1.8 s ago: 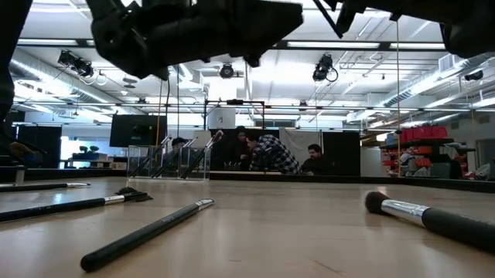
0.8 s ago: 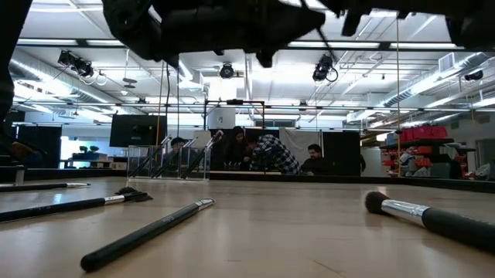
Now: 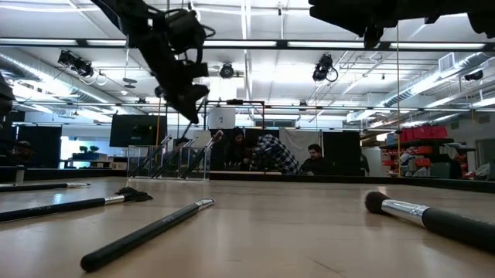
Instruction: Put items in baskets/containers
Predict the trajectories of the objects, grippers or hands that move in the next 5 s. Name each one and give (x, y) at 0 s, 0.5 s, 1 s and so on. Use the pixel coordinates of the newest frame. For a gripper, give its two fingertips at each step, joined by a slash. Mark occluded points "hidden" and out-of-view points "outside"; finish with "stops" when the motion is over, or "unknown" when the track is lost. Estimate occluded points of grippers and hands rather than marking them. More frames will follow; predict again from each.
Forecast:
slim black makeup brush: (193, 120) (172, 157) stops
thick black powder brush: (441, 220) (441, 220) (441, 220) (441, 220) (439, 218) (436, 215) (431, 211) (421, 204) (343, 135) (287, 39) (282, 6)
robot's left gripper: (197, 121)/(198, 121) (181, 147)/(182, 147) (179, 149)/(182, 149) (190, 122)/(196, 123) (228, 70)/(230, 64) (245, 75)/(247, 71) (248, 62)/(251, 53) (234, 71)/(237, 66) (234, 117)/(235, 115) (254, 69)/(252, 66) (274, 18)/(272, 7)
robot's right gripper: outside/(310, 11) (308, 3)/(310, 13) (305, 8)/(307, 18) (304, 20)/(306, 32) (336, 92)/(334, 113) (398, 198)/(390, 210) (395, 228)/(384, 217) (387, 237)/(383, 231) (298, 149)/(299, 148) outside outside

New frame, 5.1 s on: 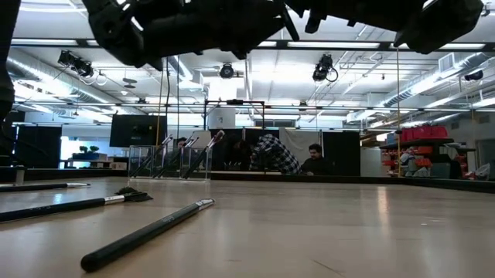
thick black powder brush: (282, 7) (283, 7) (265, 47) (213, 85) (159, 121) (152, 134) (150, 143) (148, 154) stops
robot's left gripper: (285, 20)/(284, 6) outside (282, 52)/(282, 50) (191, 97)/(193, 97) (161, 123)/(163, 124) (153, 143)/(154, 144) (151, 144)/(154, 145) (157, 131)/(162, 131) (177, 96)/(177, 95) (141, 88)/(140, 87) (153, 94)/(152, 91)
robot's right gripper: outside outside outside/(265, 5) outside outside outside outside outside/(279, 12) (279, 20)/(280, 31) (280, 23)/(280, 34) (282, 33)/(283, 45)

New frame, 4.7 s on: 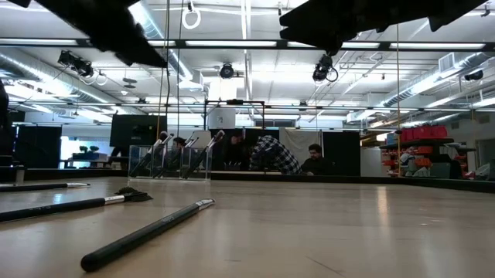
fine-tipped black makeup brush: (40, 187) (40, 187) (42, 187) (51, 186) (60, 185) (91, 185) (96, 185) (96, 185) (96, 185) (106, 178) (185, 110)
black eyeshadow brush: hidden hidden hidden hidden hidden hidden hidden (2, 188) (3, 191) (8, 193) (17, 196)
robot's left gripper: (166, 66)/(164, 64) (131, 115)/(127, 112) (67, 156)/(68, 159) (61, 178)/(66, 180) (91, 185)/(92, 185) (119, 185)/(120, 185) (118, 191)/(120, 192) (97, 198)/(97, 201) (96, 198)/(95, 199) (116, 183)/(116, 183) (204, 107)/(205, 107)
robot's right gripper: (280, 23)/(280, 34) (284, 33)/(284, 45) (284, 28)/(284, 42) (284, 28)/(284, 42) (284, 28)/(284, 42) (284, 28)/(284, 42) (284, 28)/(284, 42) (284, 28)/(283, 41) (283, 26)/(283, 40) (285, 37)/(284, 50) (251, 130)/(252, 134)

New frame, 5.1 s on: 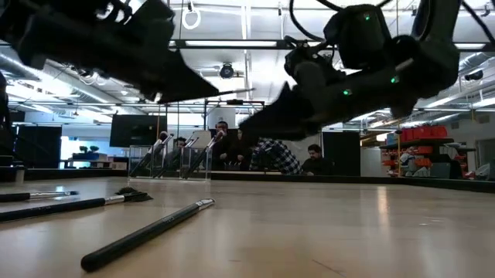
fine-tipped black makeup brush: (201, 96) (213, 84) (221, 92) (222, 105) (222, 111) (218, 106) (203, 94) (195, 104) (189, 120) (185, 133) (182, 140)
black eyeshadow brush: (19, 197) (36, 201) (47, 203) stops
robot's left gripper: (215, 95)/(215, 95) (225, 80)/(225, 80) (224, 85)/(226, 84) (229, 102)/(232, 100) (232, 103)/(233, 102) (235, 103)/(235, 102) (217, 92)/(218, 92) (199, 98)/(199, 98) (192, 119)/(193, 119) (189, 129)/(190, 129) (184, 138)/(186, 138)
robot's right gripper: (239, 128)/(242, 133) (231, 69)/(233, 82) (232, 75)/(232, 76) (240, 90)/(241, 90) (236, 85)/(237, 85) (237, 85)/(237, 87) (258, 81)/(261, 88) (267, 68)/(268, 76) stops

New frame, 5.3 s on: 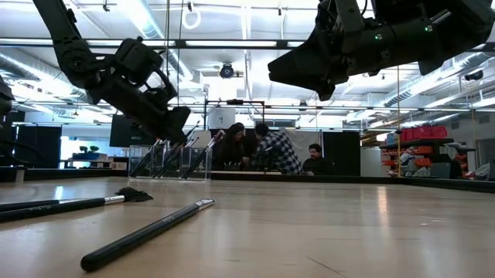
fine-tipped black makeup brush: (180, 144) (175, 158) stops
black eyeshadow brush: (49, 204) (49, 204) (49, 204) (49, 204) (49, 204) (48, 203) (39, 202) (28, 198) (41, 194) (63, 191) (75, 193)
robot's left gripper: (184, 141)/(186, 141) (180, 146)/(183, 146) (202, 93)/(206, 93) (181, 47)/(178, 49) (117, 125)/(90, 123) (82, 176)/(50, 176) (59, 210)/(36, 223) (59, 216)/(54, 221) (75, 211)/(75, 212) (139, 173)/(139, 173) (118, 165)/(117, 166)

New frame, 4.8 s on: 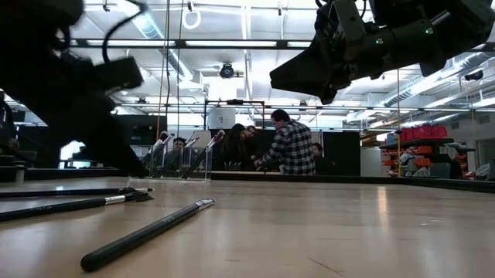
black eyeshadow brush: (73, 192) (77, 195) (79, 195) (81, 181) (90, 149) (138, 89) (192, 54) (209, 71) (207, 110) (206, 112) (181, 109)
robot's left gripper: (142, 175)/(142, 176) (90, 181)/(82, 187) (94, 206)/(94, 211) (98, 208)/(98, 208) (119, 170)/(119, 170) (187, 68)/(187, 67) (210, 54)/(210, 53) (210, 53)/(210, 52) (217, 102)/(220, 102) (228, 101)/(229, 101) (205, 98)/(206, 98)
robot's right gripper: (270, 77)/(270, 84) (269, 77)/(270, 84) (269, 76)/(270, 83) (269, 75)/(270, 82) (271, 75)/(270, 83) (244, 122)/(244, 128) (225, 39)/(223, 57) (225, 44)/(224, 46) (222, 78)/(222, 78) (224, 84)/(224, 85) (237, 73)/(239, 79)

